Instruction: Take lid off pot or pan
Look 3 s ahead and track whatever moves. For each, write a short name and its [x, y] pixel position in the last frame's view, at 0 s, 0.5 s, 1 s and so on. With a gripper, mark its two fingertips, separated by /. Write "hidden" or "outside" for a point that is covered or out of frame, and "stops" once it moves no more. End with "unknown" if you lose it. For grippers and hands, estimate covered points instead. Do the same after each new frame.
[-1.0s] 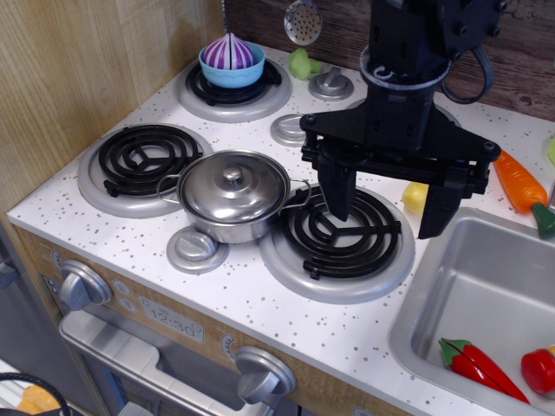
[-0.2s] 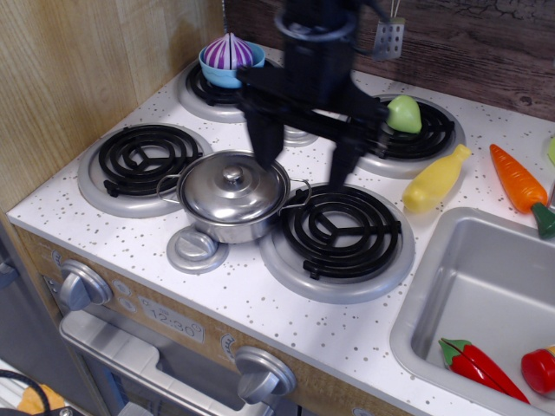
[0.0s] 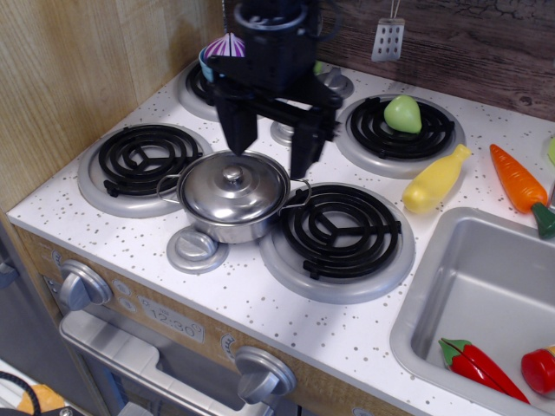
silver pot lid: [233, 185] [233, 185] [233, 185] [229, 179] [219, 156] [170, 120] [153, 133]
black robot gripper: [238, 154]/[297, 179] [223, 158]/[267, 183] [213, 166]/[246, 190] [224, 168]/[236, 176] [218, 141]/[228, 150] [172, 107]/[179, 116] [153, 121]/[159, 131]

